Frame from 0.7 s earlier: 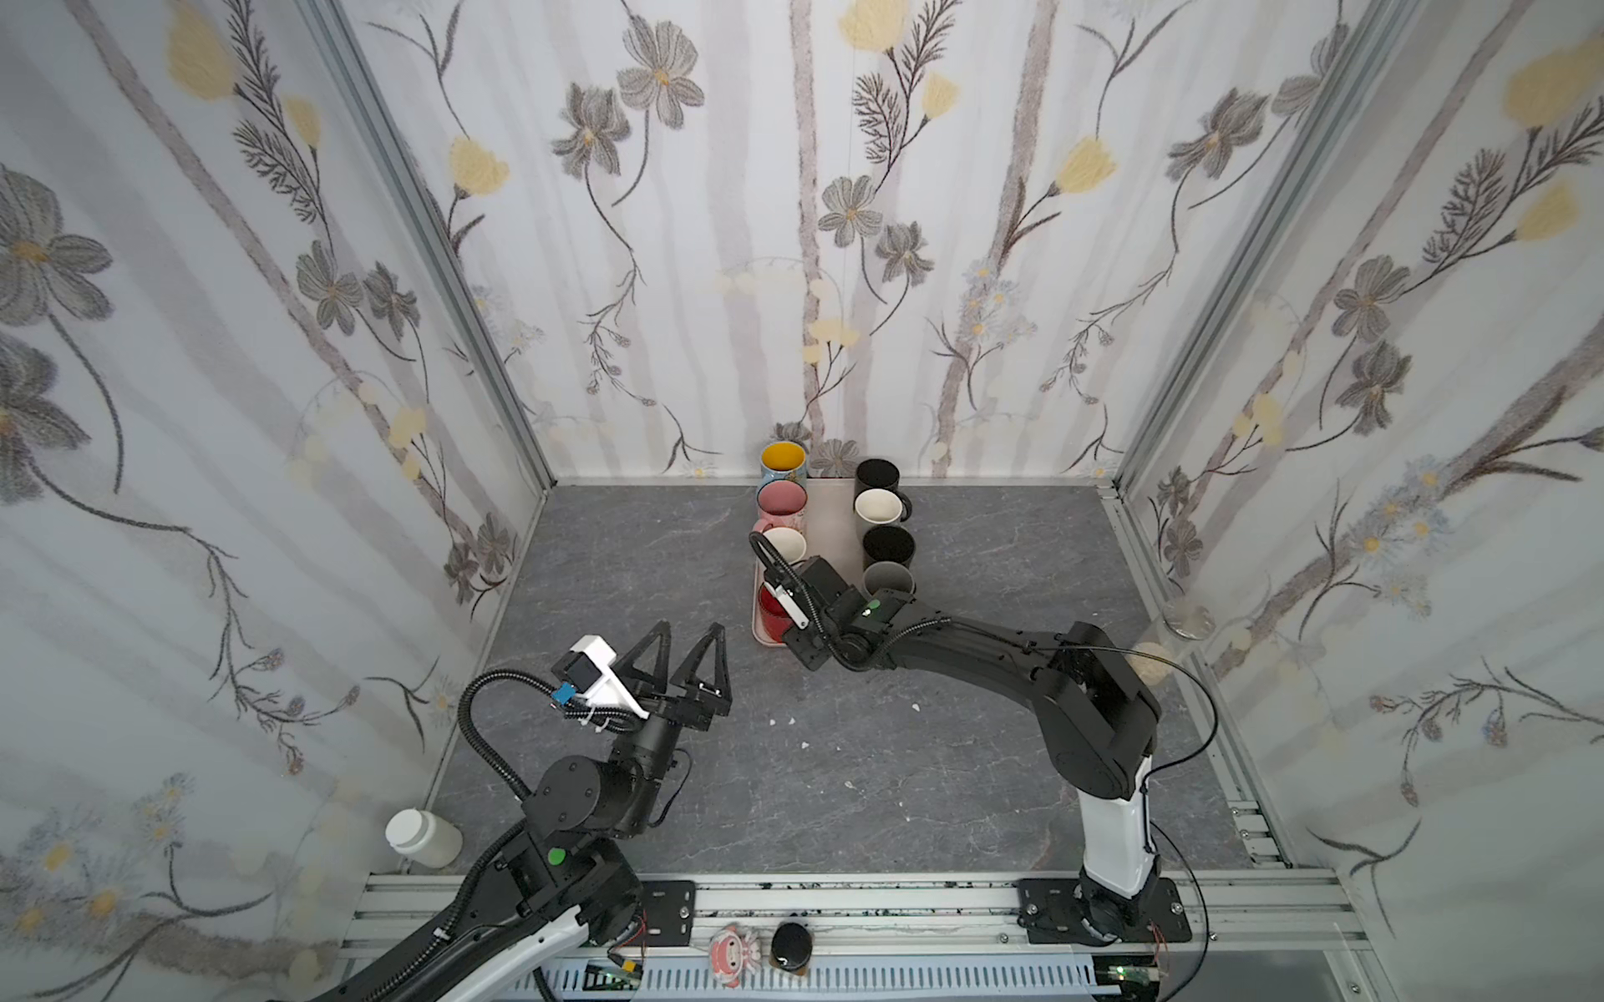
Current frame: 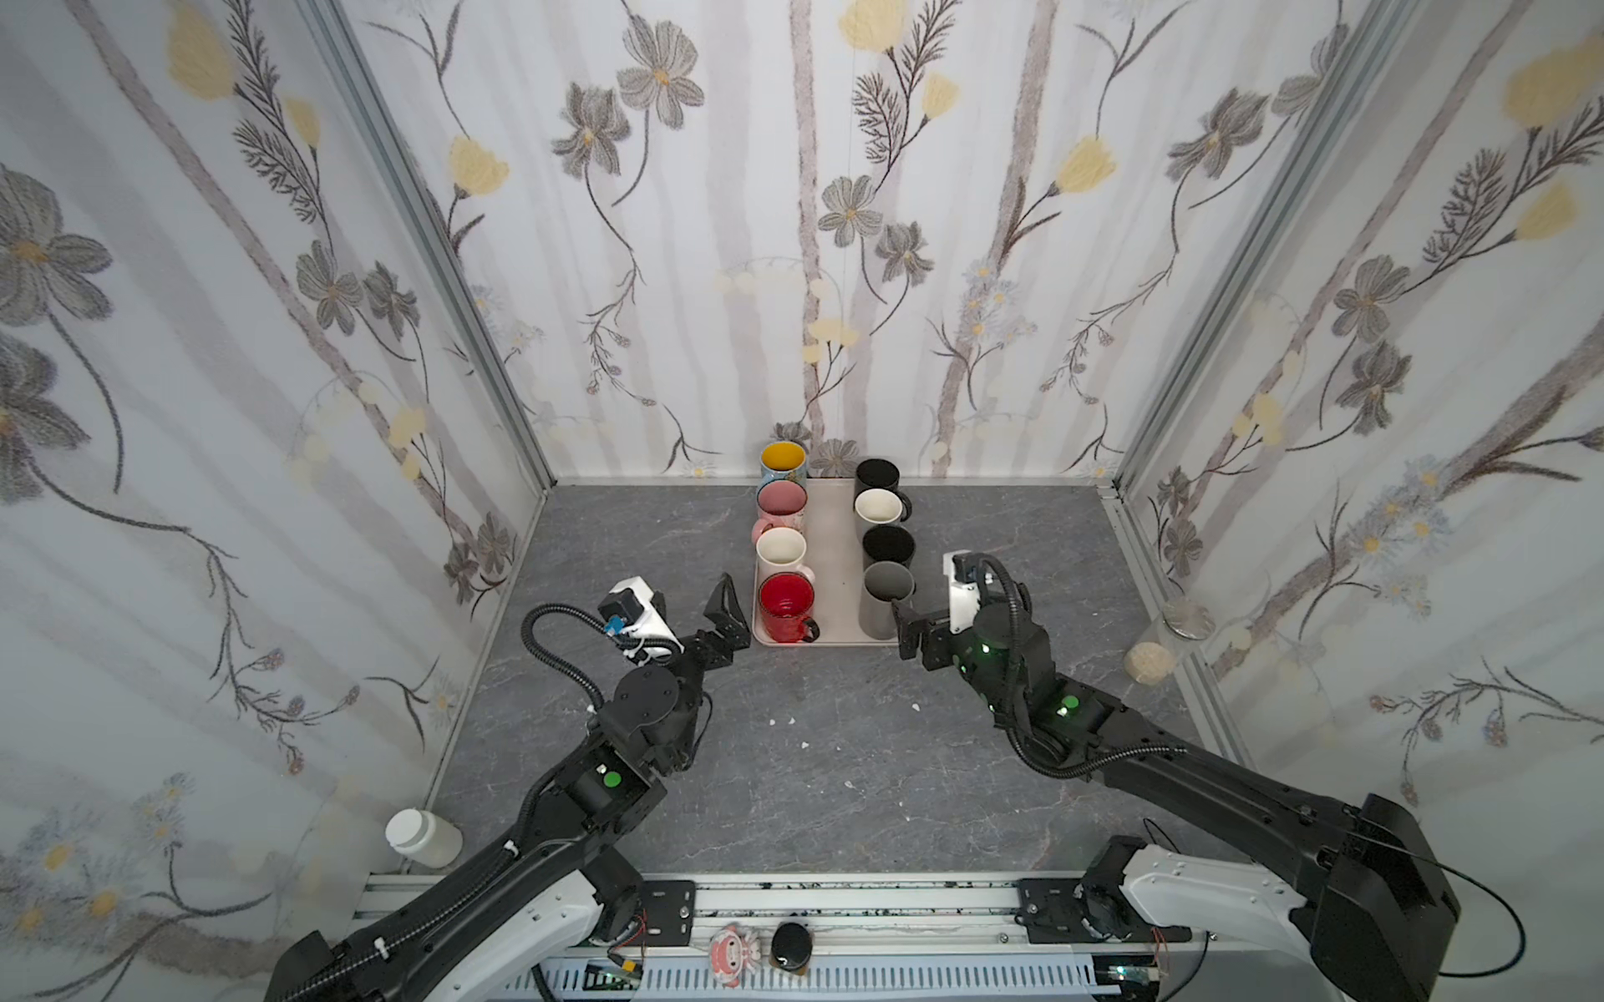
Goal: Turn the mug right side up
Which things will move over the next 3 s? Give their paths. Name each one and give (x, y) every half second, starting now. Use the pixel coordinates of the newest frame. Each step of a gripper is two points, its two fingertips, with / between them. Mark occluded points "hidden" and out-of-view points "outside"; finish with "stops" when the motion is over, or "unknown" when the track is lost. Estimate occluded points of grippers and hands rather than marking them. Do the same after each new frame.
robot's left gripper: (662, 595)/(726, 577) (588, 580)/(655, 557) (595, 619)/(658, 604) stops
robot's right gripper: (894, 603)/(957, 588) (977, 590)/(1042, 601) (1001, 598)/(1065, 614) (1068, 601)/(1135, 625) (1053, 618)/(1117, 634) (1051, 607)/(1116, 622) (1051, 607)/(1115, 621)

